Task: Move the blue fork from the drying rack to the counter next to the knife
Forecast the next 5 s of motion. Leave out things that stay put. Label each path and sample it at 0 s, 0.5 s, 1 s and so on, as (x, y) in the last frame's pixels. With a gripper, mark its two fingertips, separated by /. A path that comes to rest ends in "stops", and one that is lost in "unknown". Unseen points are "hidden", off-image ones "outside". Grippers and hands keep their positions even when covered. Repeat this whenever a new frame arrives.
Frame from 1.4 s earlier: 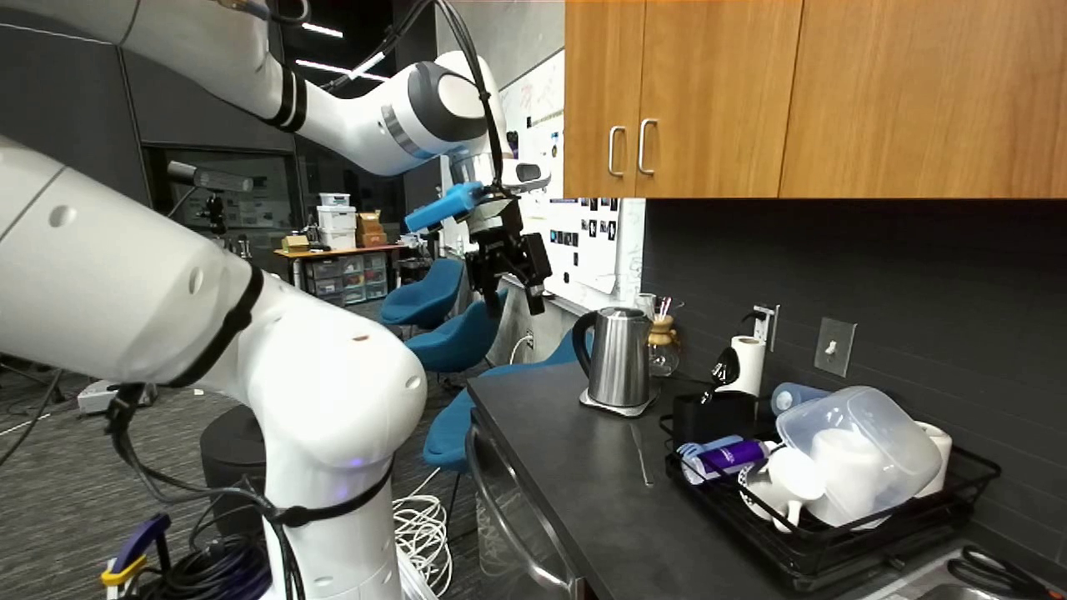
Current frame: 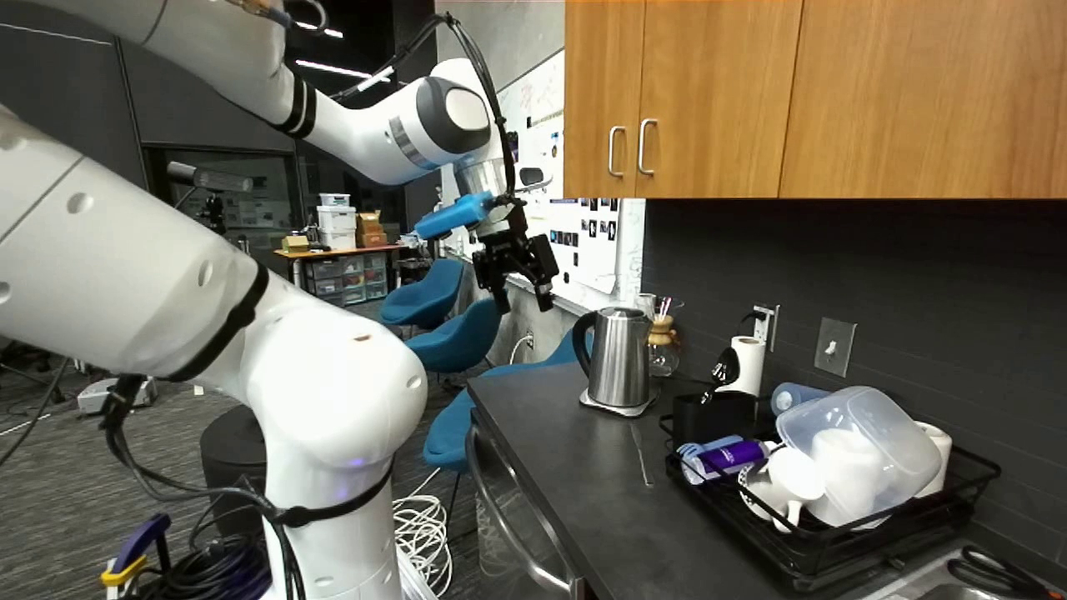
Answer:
gripper: (547, 312)/(508, 315) (567, 331)/(526, 336) (646, 314)/(598, 328) (666, 328)/(617, 337) (657, 359)/(608, 363) (684, 383)/(632, 384) (661, 393)/(612, 390) (664, 413)/(615, 408) (685, 443)/(634, 438) (705, 429)/(651, 430) (710, 388)/(656, 394)

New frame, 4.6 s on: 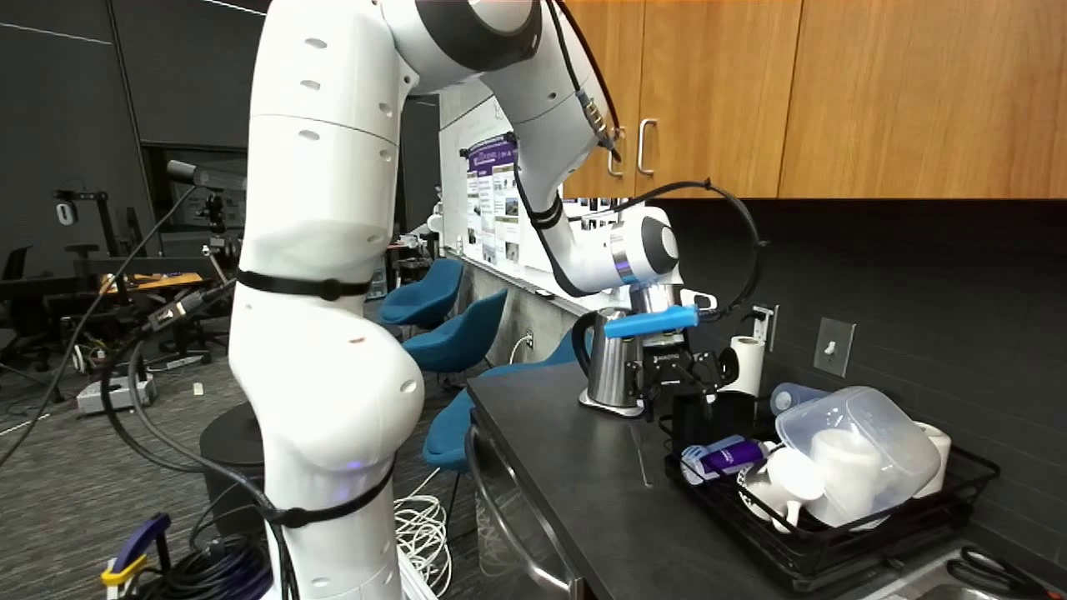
blue plastic fork: (710, 447) (710, 447) (710, 447) (710, 447) (711, 447) (712, 447) (712, 447) (714, 449) (718, 453) (724, 457) (729, 460)
gripper: (708, 420)/(654, 423) (710, 386)/(656, 392) (709, 400)/(657, 403) (729, 423)/(676, 428) (735, 439)/(680, 442) (711, 458)/(660, 459) (709, 457)/(680, 458) (707, 456)/(689, 457) (708, 432)/(690, 433) (698, 360)/(681, 364) (676, 351)/(653, 358)

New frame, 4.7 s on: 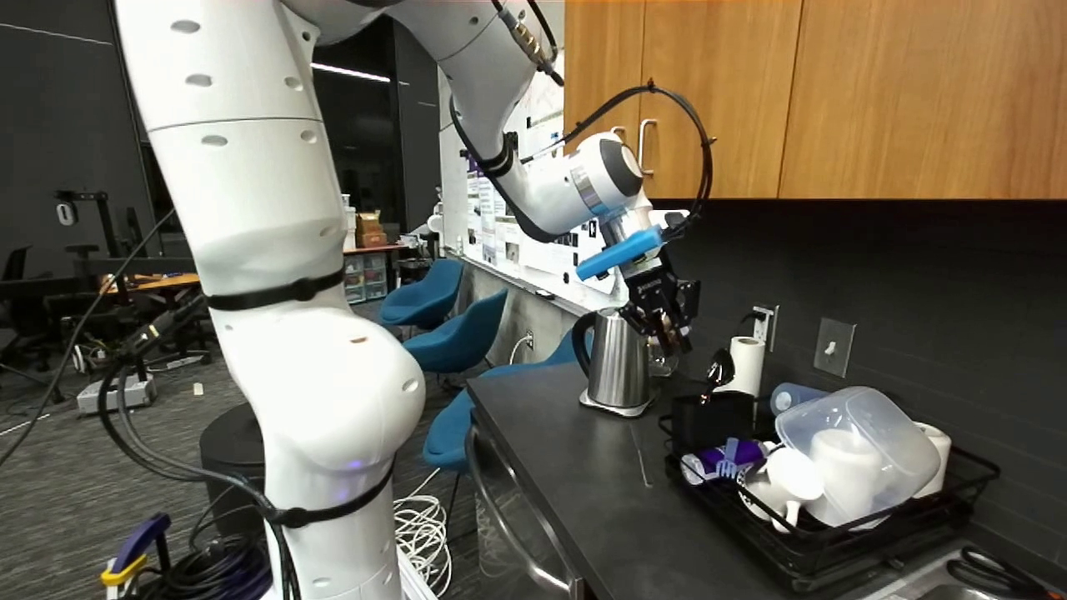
gripper: (690, 352)/(673, 357) (677, 354)/(646, 363) (706, 370)/(654, 386) (727, 401)/(675, 414) (745, 428)/(694, 439) (751, 431)/(704, 442) (736, 437)/(717, 442) (730, 425)/(693, 429) (720, 385)/(672, 389) (719, 388)/(671, 392) (732, 401)/(682, 407)

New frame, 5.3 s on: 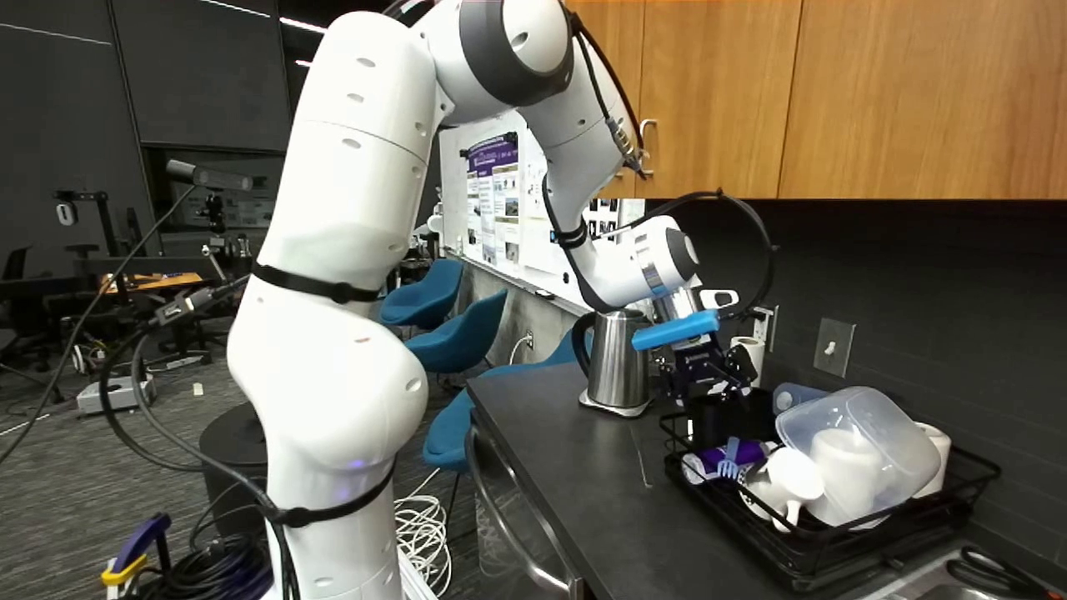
blue plastic fork: (729, 460) (729, 460) (729, 461) (731, 464) (734, 465) (736, 456) (737, 453) (745, 439) (706, 450) (700, 447) (708, 414)
purple bottle: (727, 462) (727, 462) (728, 463) (734, 468) (744, 472) stops
white patterned mug: (780, 487) (780, 487) (780, 487) (782, 488) (790, 493) (797, 498) (805, 507) stops
gripper: (746, 410)/(696, 418) (743, 430)/(692, 435) (748, 457)/(697, 459) (750, 460)/(717, 461) (752, 458)/(732, 459) (747, 454)/(744, 454) (753, 453)/(750, 453) (760, 439)/(757, 440) (718, 455)/(714, 455) (716, 454)/(712, 454) (734, 418)/(730, 418)

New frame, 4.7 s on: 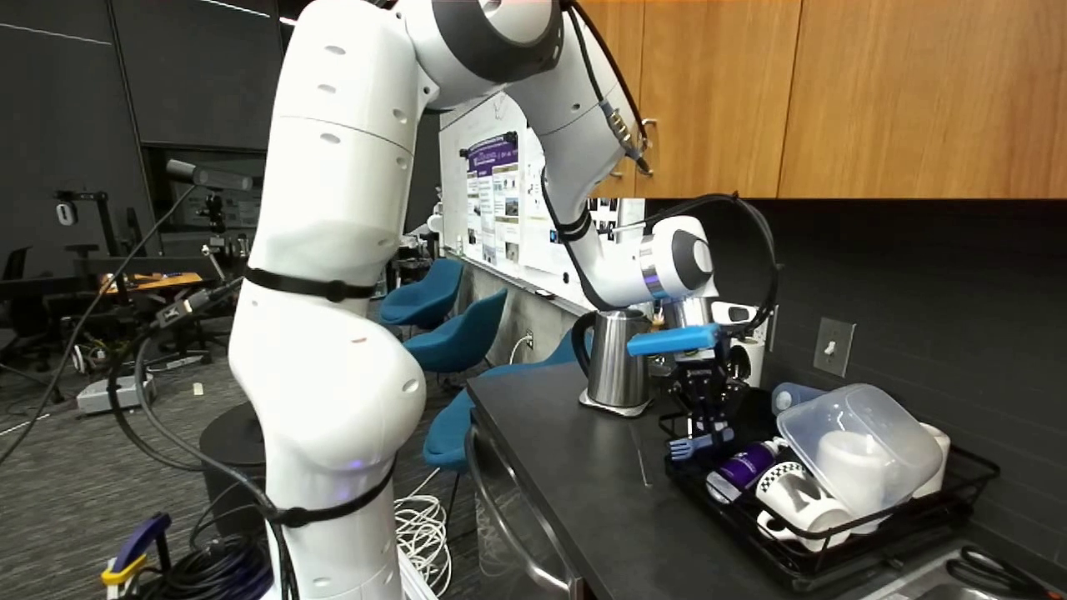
blue plastic fork: (702, 442) (712, 400) (685, 360) (648, 356) (634, 371) (626, 389) (620, 403) (617, 410) (613, 419) (616, 438) (619, 445)
gripper: (719, 446)/(715, 446) (736, 402)/(733, 402) (701, 356)/(698, 356) (660, 348)/(657, 348) (628, 374)/(625, 374) (623, 393)/(621, 393) (620, 396)/(617, 396) (619, 402)/(616, 402) (616, 419)/(614, 419) (621, 423)/(610, 422) (644, 422)/(613, 420)

